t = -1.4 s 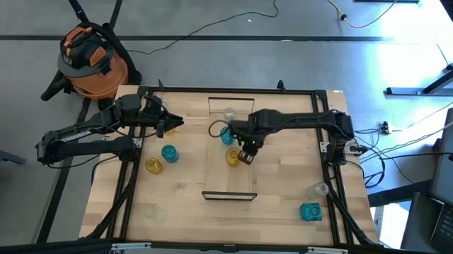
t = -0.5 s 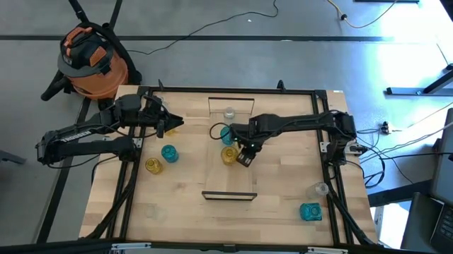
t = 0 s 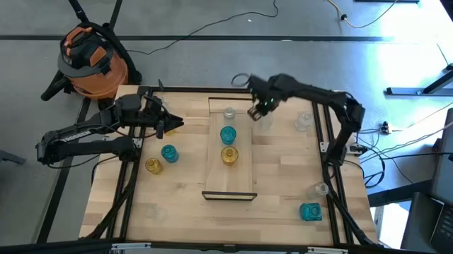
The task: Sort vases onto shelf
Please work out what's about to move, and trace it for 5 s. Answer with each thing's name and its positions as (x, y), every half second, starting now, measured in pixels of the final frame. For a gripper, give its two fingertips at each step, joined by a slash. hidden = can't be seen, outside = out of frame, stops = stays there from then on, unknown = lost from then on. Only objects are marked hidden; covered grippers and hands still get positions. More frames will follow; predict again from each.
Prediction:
square clear glass vase: (265, 121) (264, 120) (264, 120) (263, 117) (264, 115) (261, 115) (259, 125) (256, 137) (254, 150) hidden hidden
robot's right gripper: (262, 112)/(266, 110) (267, 111)/(270, 109) (267, 116)/(269, 114) (269, 119)/(269, 119) (273, 117)/(273, 117) (265, 113)/(265, 113) (260, 111)/(260, 111) (265, 119)/(265, 119) (255, 149)/(255, 149) (244, 172)/(244, 172) (228, 183)/(228, 183)

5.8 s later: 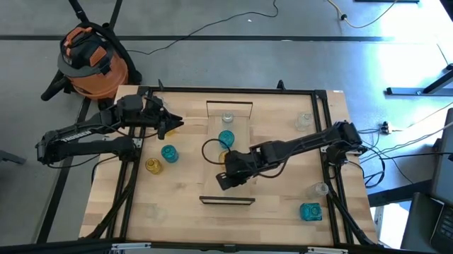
square clear glass vase: hidden (236, 181) (234, 181) (231, 182) (227, 183) stops
robot's left gripper: (182, 119)/(184, 123) (182, 119)/(184, 123) (182, 119)/(184, 123) (182, 119)/(184, 123) (182, 119)/(184, 123) (182, 124)/(183, 127) (187, 134)/(189, 136) (207, 146)/(211, 148) (214, 151)/(217, 153) stops
robot's right gripper: (226, 185)/(226, 185) (251, 178)/(251, 178) (247, 178)/(247, 178) (239, 178)/(239, 178) (234, 178)/(234, 178) (237, 160)/(237, 160) (263, 148)/(263, 147) (253, 146)/(253, 146) (248, 147)/(248, 147) (245, 147)/(245, 147) (236, 151)/(236, 151)

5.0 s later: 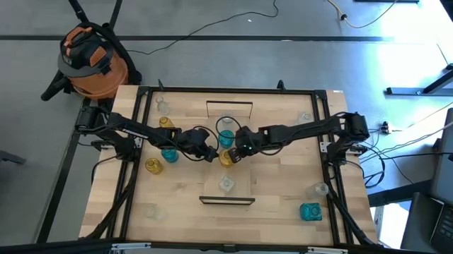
round clear glass vase: (304, 122) (304, 122) (304, 122) (304, 122) (304, 122) (304, 122) (303, 122) (299, 123) (282, 124) (261, 127) hidden
robot's left gripper: (215, 154)/(219, 155) (217, 155)/(220, 157) (216, 155)/(219, 157) (209, 147)/(212, 149) (207, 144)/(210, 146) (207, 146)/(210, 148) (207, 145)/(210, 148) (206, 146)/(209, 149) (206, 146)/(209, 149) (205, 146)/(208, 149) (200, 151)/(204, 154)
robot's right gripper: (236, 151)/(236, 151) (234, 153)/(234, 153) (236, 156)/(236, 156) (271, 130)/(271, 130) (291, 117)/(300, 113) (302, 109)/(313, 107) (299, 119)/(307, 118) (297, 126)/(298, 125) (283, 126)/(283, 126) (257, 125)/(258, 125) (246, 126)/(246, 125)

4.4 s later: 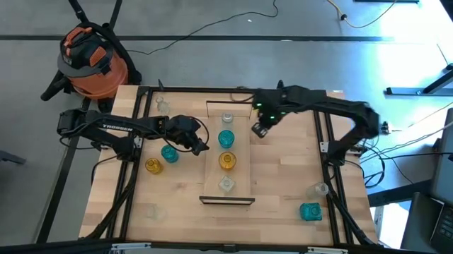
round clear glass vase: (261, 127) hidden hidden hidden hidden hidden hidden hidden (243, 126) stops
robot's right gripper: (262, 124)/(262, 124) (246, 125)/(247, 125) (241, 127)/(243, 123) (241, 127)/(243, 123) (241, 128)/(245, 123) (241, 130)/(245, 124) (240, 130)/(244, 124) (240, 127)/(244, 121) (254, 126)/(259, 120) (253, 123)/(258, 118) (263, 121)/(269, 115)

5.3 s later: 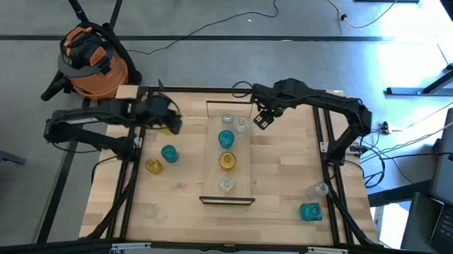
robot's left gripper: (178, 113)/(182, 116) (152, 95)/(158, 97) (158, 97)/(163, 99) (162, 103)/(167, 105) (169, 111)/(170, 111) (187, 119)/(187, 120) (198, 120)/(199, 121) (207, 119)/(207, 121) (211, 120)/(211, 122) stops
robot's right gripper: (267, 117)/(273, 112) (264, 115)/(270, 109) (262, 121)/(268, 115) (262, 121)/(268, 115) (262, 120)/(268, 115) (260, 119)/(265, 114) (261, 124)/(267, 119) (265, 130)/(271, 124) stops

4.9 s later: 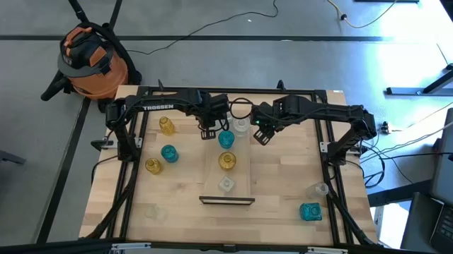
robot's left gripper: (211, 120)/(211, 123) (210, 118)/(211, 123) (217, 109)/(218, 114) (203, 128)/(205, 132) (208, 134)/(211, 137) (208, 131)/(211, 134) (189, 133)/(192, 137) (181, 143)/(182, 148) (185, 159)/(187, 164) stops
robot's right gripper: (267, 129)/(272, 123) (267, 128)/(272, 122) (266, 128)/(272, 122) (266, 128)/(272, 122) (267, 128)/(273, 122) (268, 129)/(274, 123) (276, 148)/(281, 141) (305, 194)/(307, 185) (323, 210)/(329, 203) (323, 217)/(331, 212) (321, 204)/(329, 201)

